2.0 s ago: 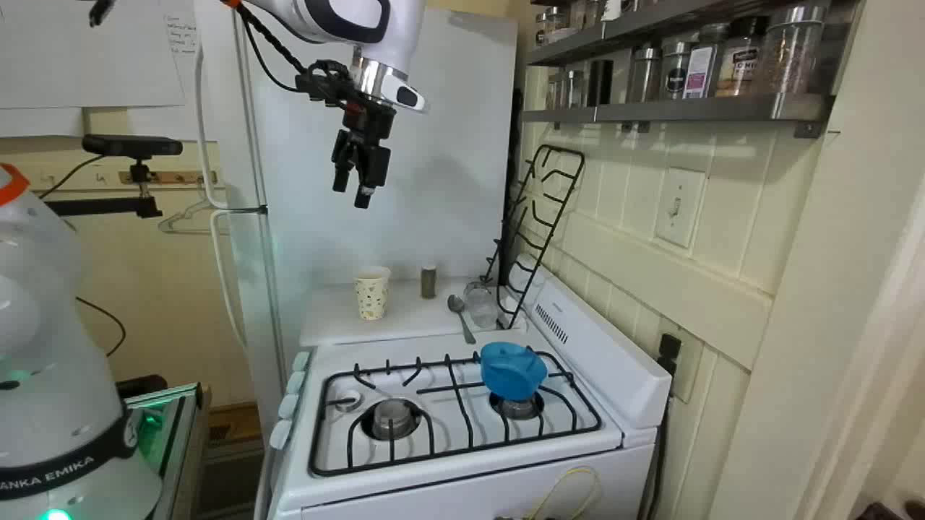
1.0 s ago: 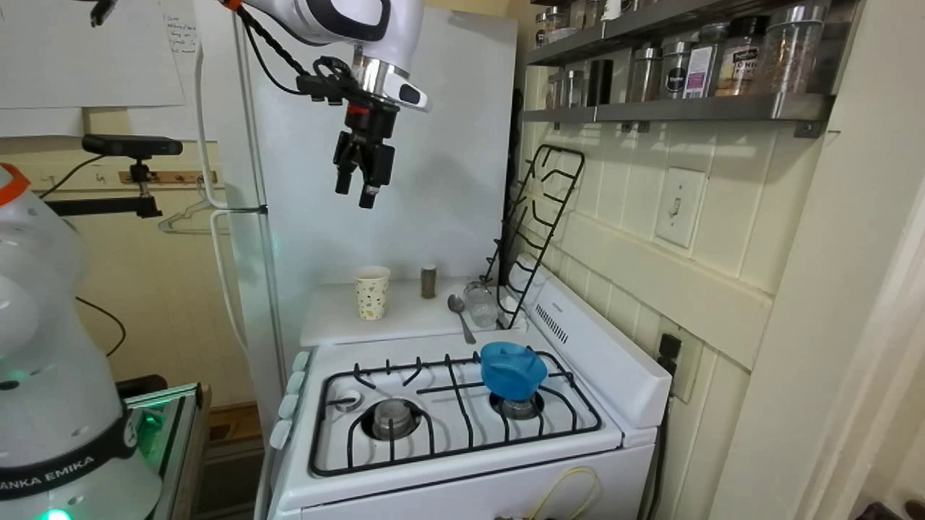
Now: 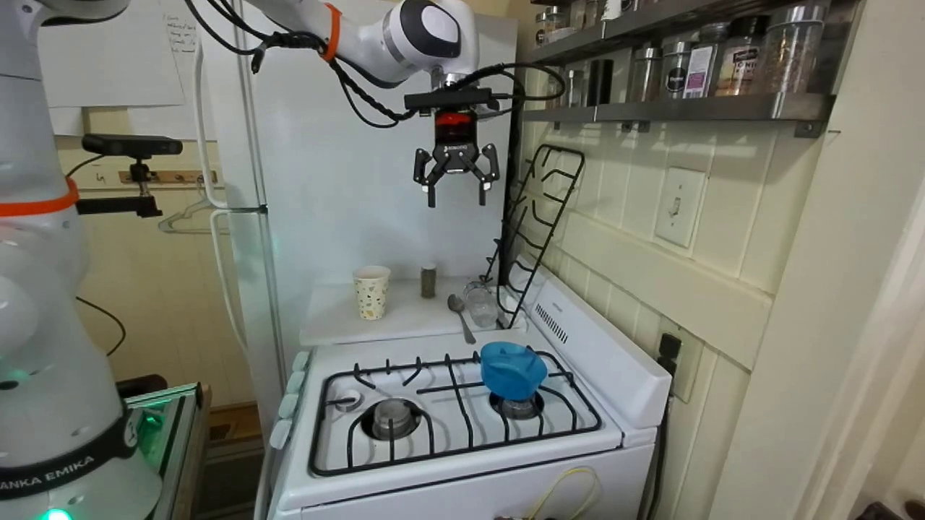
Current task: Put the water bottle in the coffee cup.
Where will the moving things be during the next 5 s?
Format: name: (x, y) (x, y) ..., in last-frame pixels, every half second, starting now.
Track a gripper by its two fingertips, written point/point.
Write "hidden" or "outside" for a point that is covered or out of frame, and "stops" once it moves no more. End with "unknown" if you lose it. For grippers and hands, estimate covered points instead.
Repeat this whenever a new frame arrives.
gripper: (482, 206)/(435, 208) (487, 198)/(441, 203) (521, 204)/(486, 222) (511, 208)/(483, 228) (511, 207)/(483, 227) (504, 220)/(474, 238) (467, 257)/(435, 269) (466, 276)/(434, 288) (465, 272)/(435, 285) (466, 272)/(436, 283) (477, 264)/(447, 275)

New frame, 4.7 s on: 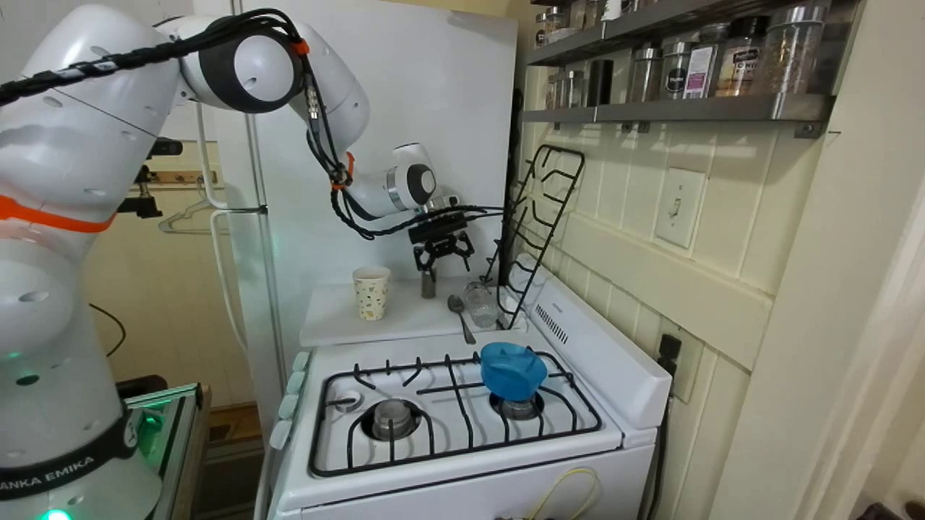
gripper: (468, 270)/(437, 281) (479, 264)/(449, 274) (479, 264)/(449, 274) (481, 260)/(452, 270) (484, 264)/(457, 274) (483, 263)/(458, 271) (483, 267)/(458, 274) (481, 264)/(453, 272) (478, 273)/(454, 279) (484, 277)/(462, 284) (484, 279)/(470, 284)

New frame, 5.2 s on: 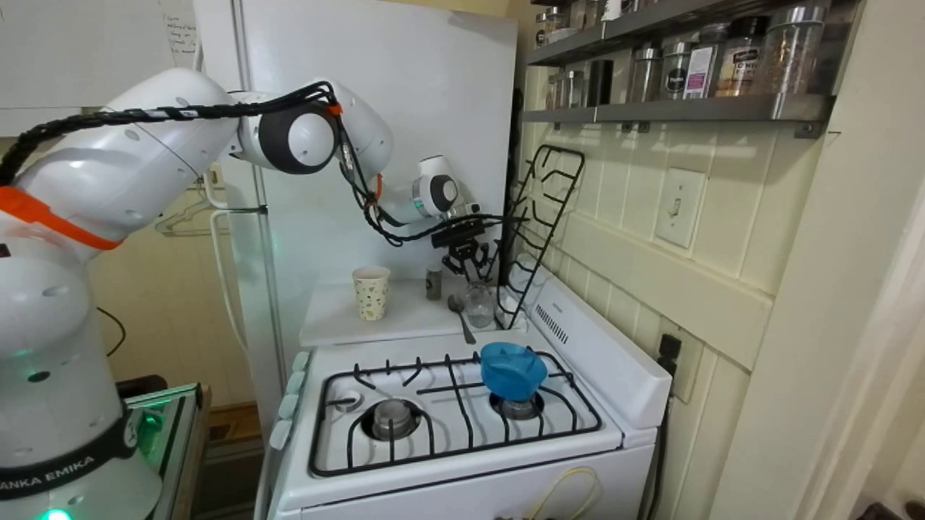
clear plastic water bottle: (478, 303) (481, 292) (482, 281) (482, 275) (486, 280) stops
gripper: (482, 280)/(472, 283) (481, 274)/(471, 277) (484, 241)/(474, 245) (484, 232)/(474, 236) (486, 230)/(476, 234) (489, 232)/(470, 238) (506, 237)/(475, 240) (502, 239)/(472, 240) (499, 249)/(470, 246) (503, 251)/(479, 247) (502, 252)/(487, 249)

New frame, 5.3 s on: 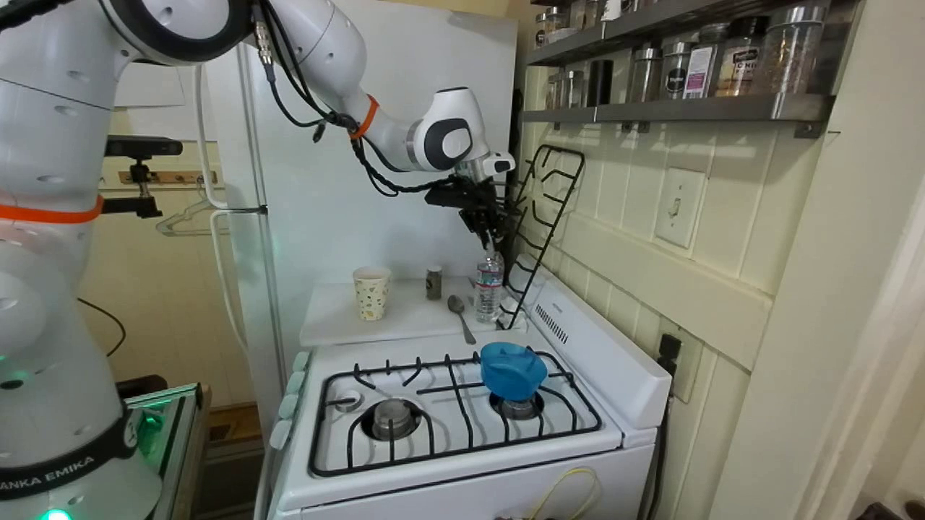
clear plastic water bottle: (488, 285) (491, 278) (488, 267) (466, 261) (444, 254) (440, 257) (433, 249) (399, 229) (357, 218) (340, 218) (350, 217)
gripper: (499, 250)/(489, 248) (501, 245)/(491, 243) (494, 225)/(482, 226) (474, 213)/(461, 215) (447, 211)/(434, 213) (442, 214)/(429, 216) (436, 212)/(423, 213) (409, 180)/(395, 182) (353, 176)/(338, 177) (339, 178)/(324, 180) (351, 176)/(337, 179)

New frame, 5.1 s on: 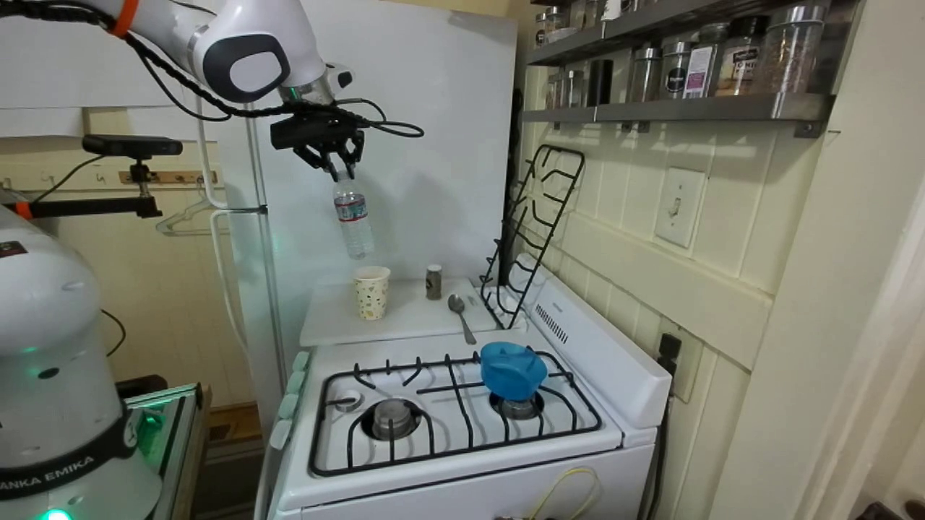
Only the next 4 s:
clear plastic water bottle: (353, 217) (361, 226) (369, 236) (369, 240) (367, 243) (366, 257) stops
gripper: (353, 178)/(339, 180) (363, 187)/(350, 190) (370, 196)/(356, 198) (371, 200)/(357, 202) (367, 202)/(354, 204) (367, 216)/(354, 218) stops

